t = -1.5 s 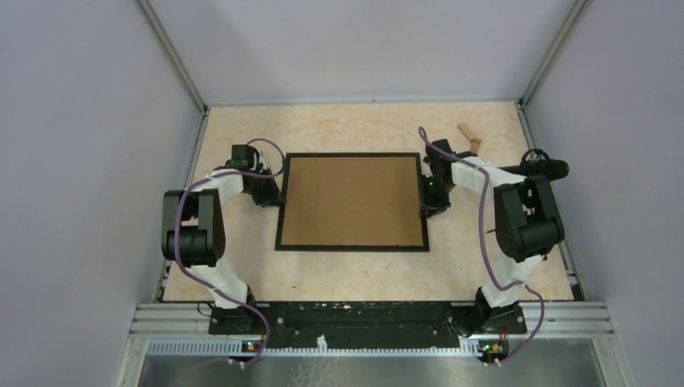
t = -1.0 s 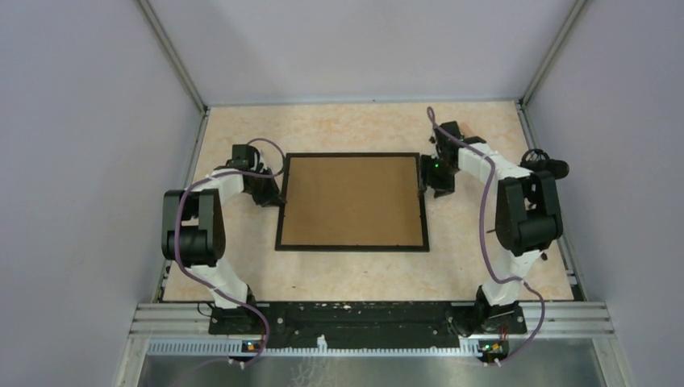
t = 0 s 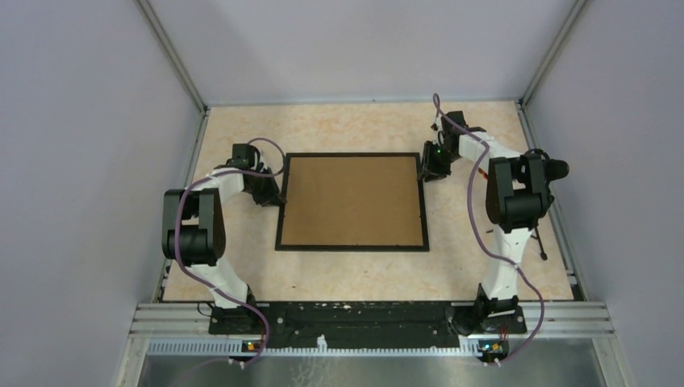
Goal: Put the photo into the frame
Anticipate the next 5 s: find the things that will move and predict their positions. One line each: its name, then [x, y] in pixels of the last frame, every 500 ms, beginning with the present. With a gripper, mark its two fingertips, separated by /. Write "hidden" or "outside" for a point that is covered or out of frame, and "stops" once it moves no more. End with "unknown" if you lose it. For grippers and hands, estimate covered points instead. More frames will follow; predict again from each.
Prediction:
black picture frame with brown backing: [353, 200] [353, 200] [353, 200] [353, 200] [349, 200] [345, 201] [342, 201] [342, 201] [341, 202] [339, 194] [337, 185]
robot's left gripper: [282, 204]/[285, 202] [282, 204]/[285, 202] [282, 204]/[285, 202] [282, 204]/[285, 202] [282, 204]/[285, 202] [282, 204]/[285, 202] [270, 216]/[286, 209] [313, 277]/[330, 262] [326, 262]/[338, 243] [292, 218]/[303, 201] [282, 221]/[299, 207]
robot's right gripper: [420, 179]/[426, 180] [422, 177]/[430, 179] [422, 176]/[429, 178] [420, 177]/[427, 179] [419, 178]/[426, 180] [416, 178]/[423, 178] [406, 179]/[423, 178] [407, 198]/[418, 199] [412, 202]/[414, 202] [386, 244]/[389, 243] [388, 168]/[414, 169]

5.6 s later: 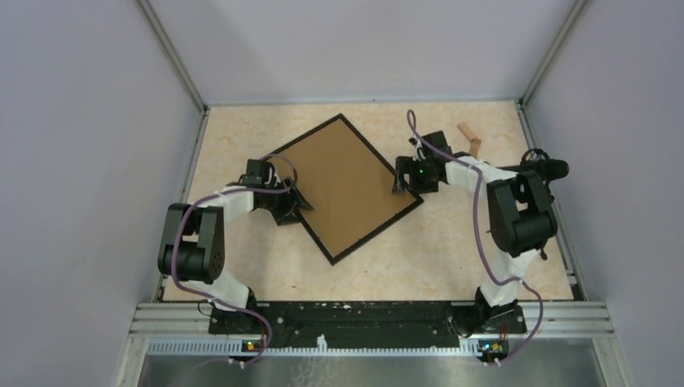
robot's left gripper: [300, 220]/[313, 209] [292, 212]/[300, 208] [294, 210]/[298, 208] [294, 210]/[298, 208] [294, 210]/[298, 208] [294, 210]/[298, 208] [293, 209]/[297, 207] [294, 241]/[312, 233] [286, 198]/[303, 189] [292, 175]/[304, 170] [297, 171]/[300, 169]
robot's right gripper: [392, 193]/[413, 193] [400, 219]/[419, 220] [409, 220]/[419, 221] [406, 219]/[416, 219] [403, 220]/[412, 221] [399, 220]/[408, 220] [393, 215]/[407, 213] [396, 201]/[406, 202] [394, 189]/[411, 193] [400, 168]/[416, 173] [406, 173]/[412, 175]

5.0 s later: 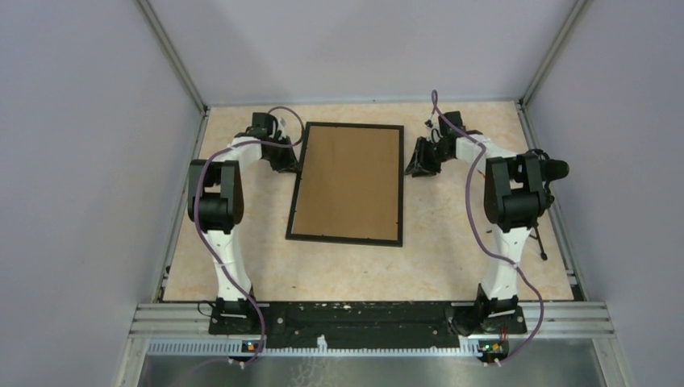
black picture frame with brown backing: [348, 183] [348, 183] [348, 183] [348, 183] [348, 183] [348, 182] [347, 181] [341, 187] [337, 191] stops
robot's left gripper: [297, 171]/[300, 169] [298, 170]/[300, 170] [298, 170]/[299, 170] [298, 170]/[299, 170] [298, 170]/[300, 169] [298, 170]/[300, 169] [285, 182]/[304, 174] [320, 261]/[337, 245] [326, 261]/[341, 244] [327, 252]/[347, 242] [277, 161]/[294, 150]
robot's right gripper: [406, 173]/[412, 175] [404, 178]/[410, 180] [400, 180]/[406, 182] [400, 181]/[405, 183] [398, 180]/[403, 182] [396, 180]/[402, 180] [391, 177]/[401, 178] [396, 183]/[397, 183] [388, 204]/[402, 211] [397, 173]/[411, 180] [400, 174]/[406, 177]

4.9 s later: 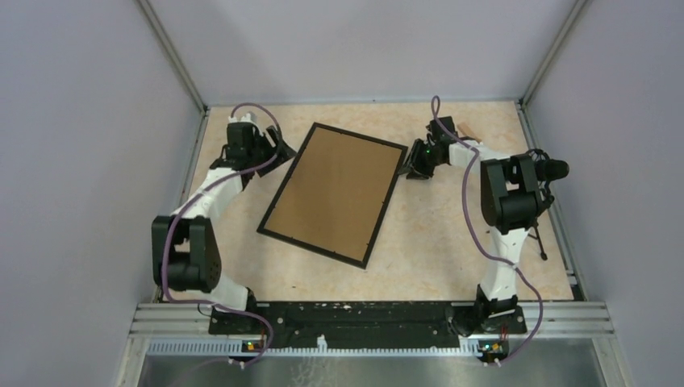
robot's left gripper: [279, 164]/[296, 153] [286, 167]/[298, 162] [288, 168]/[296, 164] [289, 167]/[295, 164] [291, 167]/[297, 164] [292, 166]/[296, 163] [291, 165]/[298, 162] [296, 166]/[312, 163] [328, 227]/[340, 231] [342, 244]/[360, 259] [367, 254]/[386, 280]
robot's right gripper: [400, 173]/[407, 177] [401, 174]/[406, 177] [398, 171]/[403, 173] [399, 170]/[403, 173] [397, 169]/[401, 171] [395, 169]/[400, 170] [382, 162]/[399, 161] [378, 194]/[402, 197] [372, 220]/[387, 224] [380, 227]/[381, 227] [379, 219]/[379, 220]

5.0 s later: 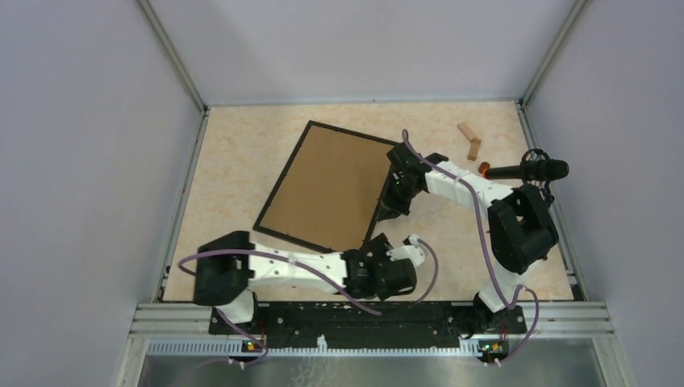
robot's left gripper: [367, 252]/[385, 278] [345, 246]/[363, 270] [333, 234]/[354, 254] [337, 245]/[357, 264] [344, 247]/[365, 269] [344, 245]/[363, 268] [345, 239]/[362, 248] [351, 243]/[360, 246] [352, 246]/[356, 247] [352, 246]/[354, 247] [352, 240]/[362, 245]
robot's right gripper: [378, 219]/[379, 219] [376, 210]/[386, 215] [369, 219]/[377, 224] [366, 227]/[367, 228] [366, 227]/[367, 228] [367, 224]/[367, 225] [372, 215]/[391, 220] [404, 203]/[429, 213] [405, 212]/[430, 221] [409, 216]/[434, 228] [388, 207]/[407, 224]

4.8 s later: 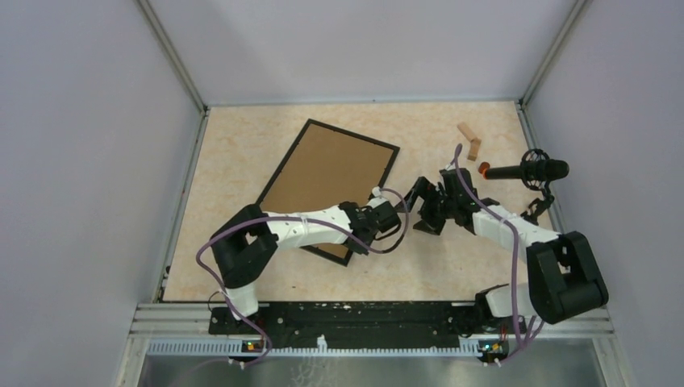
black picture frame with brown backing: [325, 188] [325, 188] [325, 188] [325, 188] [325, 188] [323, 187] [324, 188] [326, 188] [330, 177] [356, 158] [365, 137]
robot's left gripper: [353, 244]/[355, 245] [329, 223]/[351, 224] [315, 238]/[332, 231] [312, 234]/[328, 229] [320, 234]/[338, 234] [334, 246]/[354, 261] [342, 245]/[358, 271] [341, 236]/[352, 256] [336, 229]/[338, 232] [363, 198]/[367, 202] [337, 148]/[343, 150]
robot's right gripper: [393, 209]/[413, 225] [371, 199]/[392, 213] [360, 225]/[374, 233] [357, 230]/[367, 236] [360, 232]/[361, 232] [360, 229]/[361, 230] [361, 229]/[362, 229] [363, 228]/[364, 228] [357, 212]/[367, 218] [412, 124]/[450, 127] [481, 125]/[521, 131]

